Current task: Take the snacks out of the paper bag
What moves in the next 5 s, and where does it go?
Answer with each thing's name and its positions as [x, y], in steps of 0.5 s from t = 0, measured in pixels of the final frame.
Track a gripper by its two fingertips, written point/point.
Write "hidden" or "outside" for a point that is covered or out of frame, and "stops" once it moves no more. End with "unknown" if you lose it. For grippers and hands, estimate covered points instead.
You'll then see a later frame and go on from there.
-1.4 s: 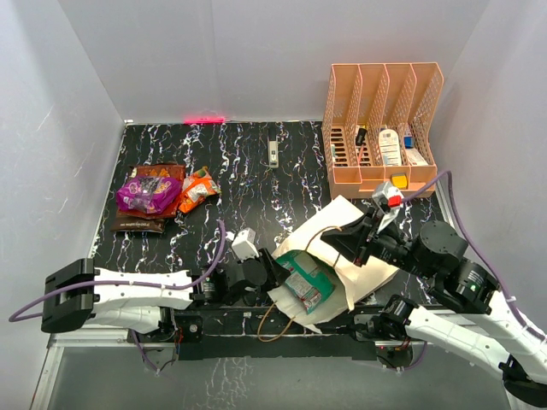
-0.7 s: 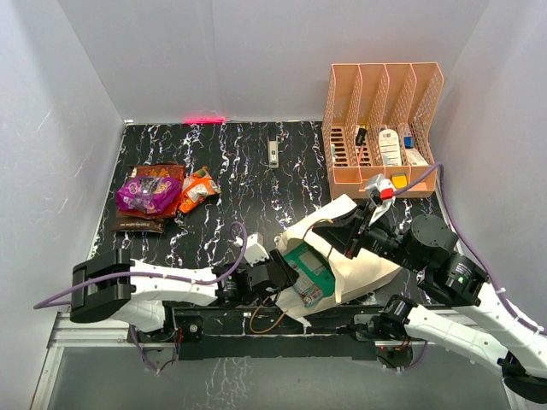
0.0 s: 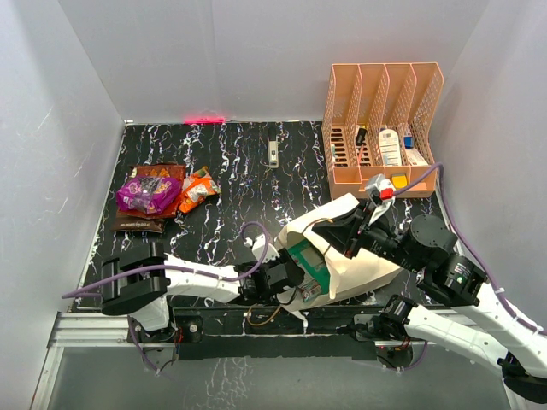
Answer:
paper bag: [338, 255] [336, 252] [333, 250] [331, 247] [332, 245] [335, 243] [336, 243] [335, 244] [332, 246] [329, 250] [326, 254]
teal snack packet: [308, 270] [287, 252] [265, 235] [250, 218] [233, 194] [174, 159] [155, 182] [143, 190] [141, 190] stops
robot's left gripper: [292, 273]/[300, 269] [295, 259]/[295, 259] [271, 249]/[271, 249] [241, 219]/[241, 219] [231, 190]/[231, 190] [161, 147]/[161, 147] [146, 188]/[146, 188] [129, 195]/[129, 194] [130, 208]/[140, 189] [190, 203]/[204, 191] [211, 220]/[224, 213]
robot's right gripper: [312, 224]/[312, 224] [322, 222]/[323, 221] [328, 214]/[329, 213] [355, 213]/[355, 213] [364, 219]/[364, 218] [369, 221]/[370, 221] [368, 220]/[369, 219] [365, 216]/[366, 216] [359, 218]/[359, 218] [340, 227]/[340, 227] [305, 258]/[305, 258]

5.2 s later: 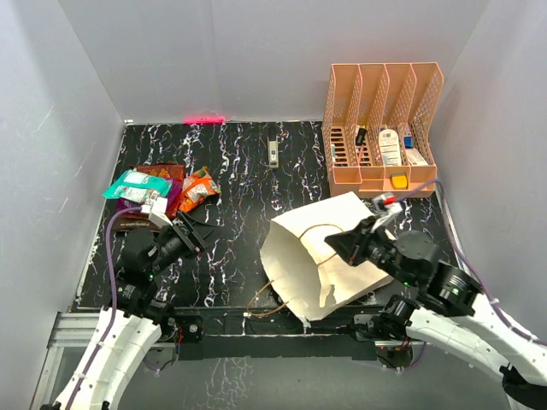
dark green chip bag: hidden hidden hidden hidden hidden [316, 267] [289, 268] [235, 237] [204, 217] [235, 174] [194, 153]
robot's left gripper: [217, 234]/[226, 227] [284, 274]/[292, 276] [312, 268]/[315, 268] [316, 256]/[329, 254] [320, 242]/[320, 242] [303, 251]/[303, 251] [269, 242]/[269, 242] [225, 205]/[225, 205] [206, 180]/[206, 180] [235, 142]/[235, 142] [182, 109]/[182, 109]
robot's right gripper: [325, 236]/[326, 236] [329, 232]/[330, 232] [334, 229]/[335, 229] [334, 230]/[334, 230] [339, 230]/[340, 230] [347, 231]/[348, 231] [353, 229]/[353, 229] [354, 229]/[354, 228] [354, 229]/[355, 228] [359, 229]/[359, 229] [359, 229]/[360, 229]

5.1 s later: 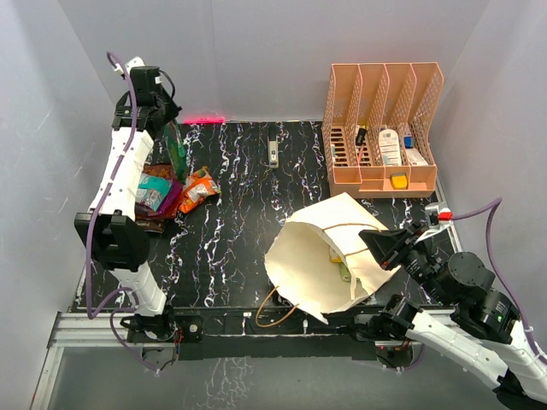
paper bag: [328, 255] [328, 255] [328, 255] [328, 255] [328, 255] [328, 255] [327, 257] [324, 262] [323, 265] [316, 254] [324, 249]
dark green chip bag: [175, 150] [181, 153] [166, 159] [156, 168] [155, 181] [154, 185] stops
robot's left gripper: [173, 110]/[173, 110] [156, 119]/[156, 119] [135, 135]/[135, 135] [124, 159]/[124, 159] [122, 193]/[122, 193] [124, 208]/[126, 203] [129, 210]/[139, 191] [201, 213]/[216, 201] [231, 236]/[243, 229] [234, 236]/[245, 232] [289, 278]/[294, 280]
robot's right gripper: [360, 230]/[361, 229] [360, 230]/[361, 230] [360, 230]/[361, 230] [360, 230]/[361, 230] [360, 230]/[360, 230] [359, 230]/[360, 230] [354, 230]/[355, 230] [337, 236]/[338, 236] [323, 238]/[323, 238] [304, 230]/[305, 230] [327, 233]/[327, 233]

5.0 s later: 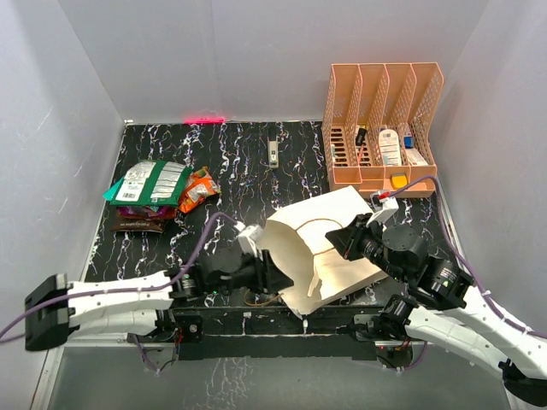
paper bag: [325, 249] [332, 249] [330, 250] [329, 248] [330, 245] [332, 239] [334, 240] [337, 248] stops
robot's left gripper: [286, 277]/[292, 278] [309, 270]/[311, 271] [321, 269]/[323, 270] [333, 268]/[336, 270] [339, 250]/[351, 256] [342, 232]/[360, 238] [327, 235]/[327, 235] [326, 249]/[326, 249] [329, 247]/[340, 253] [329, 231]/[352, 240] [324, 228]/[333, 231]
robot's right gripper: [327, 232]/[327, 232] [338, 225]/[338, 225] [327, 220]/[328, 220] [320, 212]/[321, 212] [319, 213]/[319, 213] [323, 215]/[323, 214] [337, 222]/[337, 222] [352, 237]/[353, 237] [340, 233]/[341, 233] stops

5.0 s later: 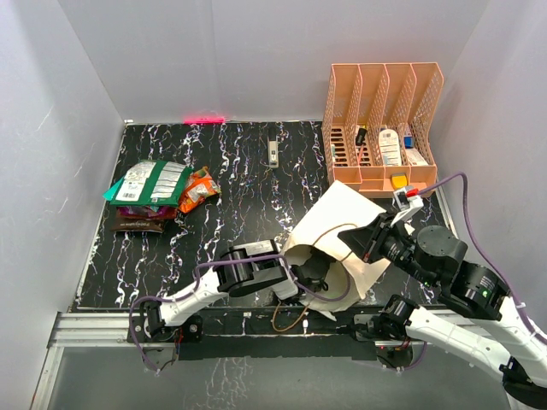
yellow candy packet: hidden hidden [331, 263] [295, 255] [245, 215] [220, 184] hidden hidden [186, 187] hidden [186, 187]
robot's left gripper: [325, 227]/[335, 231] [323, 237]/[326, 238] [328, 257]/[330, 259] [293, 266]/[295, 269] [228, 220]/[232, 221] [210, 185]/[213, 186] [201, 178]/[204, 178] [190, 180]/[193, 180] [183, 172]/[206, 174] [244, 229]/[262, 240] [299, 279]/[305, 291]
robot's right gripper: [338, 232]/[339, 231] [341, 227]/[342, 227] [334, 210]/[335, 210] [336, 202]/[336, 201] [346, 203]/[347, 203] [353, 209]/[353, 209] [353, 211]/[354, 211] [354, 213]/[354, 213] [348, 212]/[349, 212] [347, 214]/[348, 214] [331, 212]/[332, 212]

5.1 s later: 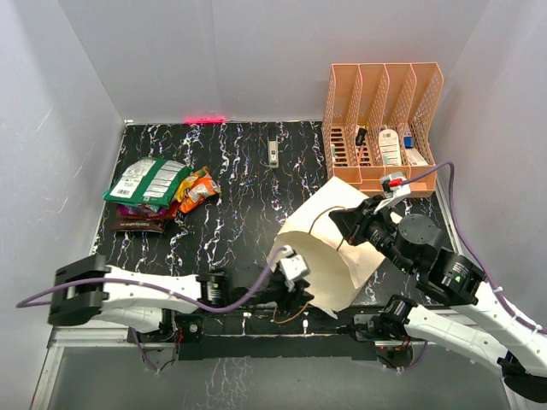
paper bag: [332, 246] [333, 246] [338, 245] [336, 244] [342, 239] [332, 238] [332, 241] [336, 242] [341, 244] [335, 242] [313, 234]
light green snack packet: hidden hidden hidden hidden hidden hidden [341, 270] [300, 244] hidden hidden hidden
robot's left gripper: [309, 284]/[313, 292] [325, 275]/[325, 275] [340, 247]/[349, 262] [347, 237]/[362, 259] [350, 232]/[355, 237] [332, 239]/[332, 239] [331, 270]/[331, 270] [291, 275]/[291, 275] [249, 207]/[249, 207] [195, 223]/[195, 223] [190, 228]/[190, 228]
robot's right gripper: [330, 211]/[331, 211] [330, 211]/[331, 211] [330, 211]/[330, 211] [322, 214]/[322, 213] [324, 215]/[325, 215] [335, 212]/[335, 212] [332, 211]/[333, 211] [344, 200]/[345, 200] [355, 203]/[356, 203] [347, 201]/[348, 201] [315, 158]/[315, 158]

